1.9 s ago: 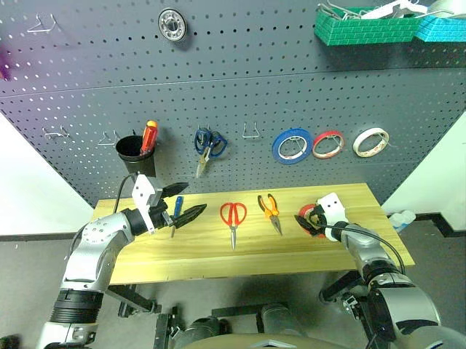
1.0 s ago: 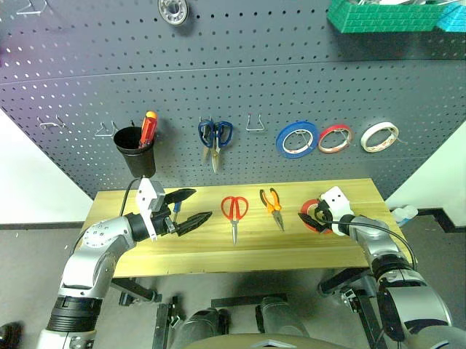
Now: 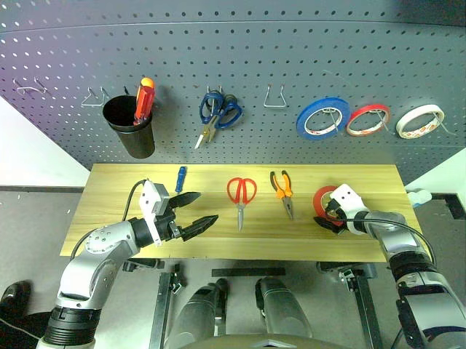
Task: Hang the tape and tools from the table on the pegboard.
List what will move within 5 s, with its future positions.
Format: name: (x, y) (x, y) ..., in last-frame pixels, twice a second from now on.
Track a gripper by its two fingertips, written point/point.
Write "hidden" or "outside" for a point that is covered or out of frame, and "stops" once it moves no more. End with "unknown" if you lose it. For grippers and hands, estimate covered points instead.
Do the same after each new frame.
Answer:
wide red tape roll: (331, 204) (330, 204) (330, 203) (331, 199) (345, 200) (373, 189) (387, 171) (383, 149) (366, 133) (354, 119) (355, 121)
orange and black pliers: (284, 192) (284, 192) (283, 192) (283, 192) (282, 192) (281, 191) (279, 190) (276, 189) stops
left gripper: (202, 193)/(218, 216) (204, 194)/(219, 221) (206, 195)/(220, 226) (207, 193)/(220, 225) (206, 186)/(219, 218) (206, 179)/(219, 210) (208, 174)/(220, 205) (208, 174)/(221, 204) (208, 176)/(221, 206) (207, 178)/(221, 209) (201, 181)/(216, 210)
right gripper: (314, 217)/(330, 207) (317, 217)/(329, 209) (321, 216)/(328, 210) (320, 211)/(327, 206) (332, 208)/(340, 204) (356, 193)/(366, 191) (370, 175)/(380, 173) (365, 155)/(377, 153) (347, 141)/(359, 139) (331, 137)/(348, 132) (303, 170)/(323, 159)

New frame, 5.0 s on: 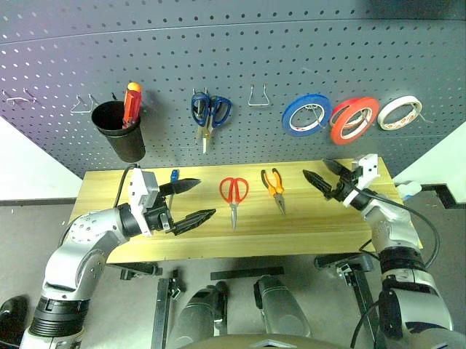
wide red tape roll: (355, 121) (357, 121) (364, 123) (371, 126) (379, 128) (379, 128) (379, 128) (378, 128) (377, 128) (378, 128) (381, 128)
orange and black pliers: (275, 189) (278, 190) (281, 191) (283, 191) (285, 192) stops
red-handled scissors: (234, 197) (237, 196) (239, 196) (242, 196) stops
left gripper: (201, 181)/(216, 210) (185, 177)/(202, 204) (182, 177)/(201, 204) (180, 177)/(199, 205) (178, 177)/(198, 206) (178, 178)/(198, 207) (179, 178)/(199, 206) stops
right gripper: (303, 170)/(323, 159) (281, 178)/(300, 168) (277, 182)/(297, 173) (274, 186)/(295, 178) (272, 189)/(293, 182) (275, 192)/(294, 187) (276, 193)/(295, 189) (276, 192)/(295, 189) (279, 193)/(293, 191) (282, 193)/(291, 192) (281, 197)/(292, 194)

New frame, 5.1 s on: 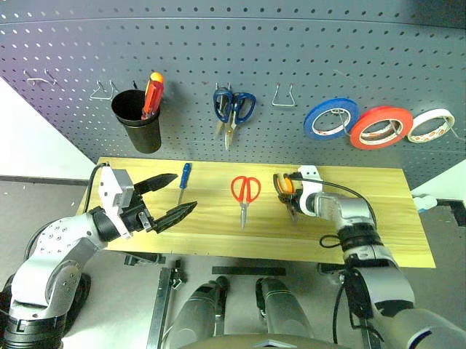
wide red tape roll: (382, 128) (378, 127) (377, 128) (374, 129) (356, 131) (341, 129) (341, 130) (345, 132) (354, 133) (362, 135) (361, 133)
orange and black pliers: (288, 194) (286, 193) (284, 163) (284, 132) (294, 84) (287, 69) (273, 61) (269, 53) (271, 55) (274, 57) (277, 67)
red-handled scissors: (245, 196) (244, 196) (244, 197) (243, 198) (238, 204) (231, 204) (231, 204) (234, 203) (238, 203) (242, 202) (242, 201)
left gripper: (178, 175)/(197, 202) (178, 170)/(197, 197) (174, 166)/(194, 192) (171, 160)/(191, 185) (170, 158)/(191, 182) (171, 155)/(191, 180) (170, 162)/(190, 187) (168, 167)/(190, 191) (167, 168)/(188, 192) stops
right gripper: (280, 198)/(292, 195) (278, 196)/(291, 193) (275, 169)/(289, 164) (274, 140)/(290, 134) (280, 95)/(299, 88) (272, 74)/(293, 73) (259, 66)/(280, 65) (255, 57)/(278, 57) (257, 59)/(280, 58) (259, 60)/(282, 59) (259, 73)/(286, 68)

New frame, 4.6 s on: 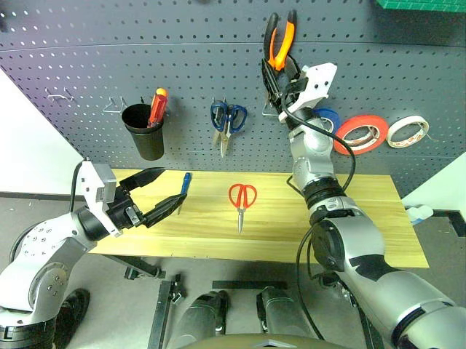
wide red tape roll: (360, 135) (361, 133) (362, 132) (362, 131) (362, 130) (366, 130) (369, 130) (373, 131) (374, 131) (373, 126) (375, 122)
orange and black pliers: (277, 56) (277, 70) (276, 83) (275, 91) (275, 91) (278, 92) (280, 92) (281, 91) (285, 90) (285, 85) (285, 79)
red-handled scissors: (242, 202) (242, 201) (242, 200) (242, 199) (240, 199) (241, 199) (242, 198) (242, 198) (244, 198) (242, 194) (242, 192)
left gripper: (165, 169)/(187, 194) (165, 170)/(187, 195) (165, 171)/(187, 196) (165, 172)/(186, 196) (165, 172)/(186, 196) (166, 170)/(187, 194) (166, 170)/(187, 194) (162, 173)/(183, 196) (171, 182)/(196, 191) (193, 185)/(221, 187) (210, 190)/(238, 193)
right gripper: (263, 59)/(286, 57) (258, 76)/(286, 71) (253, 93)/(287, 84) (254, 98)/(289, 87) (258, 81)/(296, 67) (263, 73)/(291, 59) (265, 86)/(282, 71) (263, 139)/(279, 123) (292, 185)/(299, 158) (292, 194)/(295, 163) (287, 191)/(290, 162)

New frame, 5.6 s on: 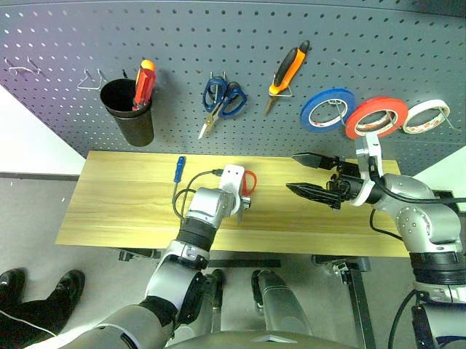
red-handled scissors: (241, 190) (239, 190) (239, 191) (243, 192) (243, 192) (243, 192) (242, 192) (241, 190) (237, 188) (233, 180) (229, 174)
left gripper: (222, 197)/(248, 201) (227, 199)/(246, 201) (232, 202)/(239, 203) (230, 201)/(239, 204) (227, 199)/(242, 203) (224, 196)/(245, 202) (220, 197)/(242, 205) (221, 197)/(236, 204) (225, 198)/(230, 202) (222, 192)/(226, 194) (216, 186)/(220, 189)
right gripper: (286, 185)/(291, 156) (285, 182)/(291, 154) (284, 179)/(291, 150) (283, 176)/(291, 147) (282, 175)/(289, 146) (281, 173)/(287, 146) (280, 173)/(287, 145) (280, 172)/(288, 144) (279, 169)/(288, 141) (281, 168)/(289, 141) (287, 174)/(293, 147)

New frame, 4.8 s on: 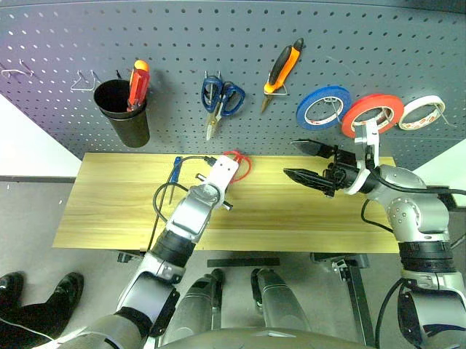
red-handled scissors: (230, 173) (226, 176) (224, 180) (218, 153) (210, 131) (199, 120) (199, 116) (206, 116) (210, 116) (211, 108) (213, 112)
left gripper: (219, 185)/(224, 188) (210, 188)/(215, 191) (208, 189)/(212, 192) (200, 164)/(206, 167) (192, 143)/(198, 148) (181, 134)/(189, 138) (185, 129)/(191, 133) (192, 129)/(198, 132) (197, 129)/(203, 132) (200, 119)/(206, 121) (187, 122)/(216, 140)
right gripper: (283, 169)/(291, 142) (292, 182)/(296, 153) (300, 196)/(299, 167) (304, 194)/(302, 167) (309, 189)/(305, 163) (317, 179)/(311, 151) (317, 178)/(310, 149) (317, 178)/(311, 149) (315, 183)/(307, 153) (313, 193)/(304, 156) (301, 178)/(300, 146)

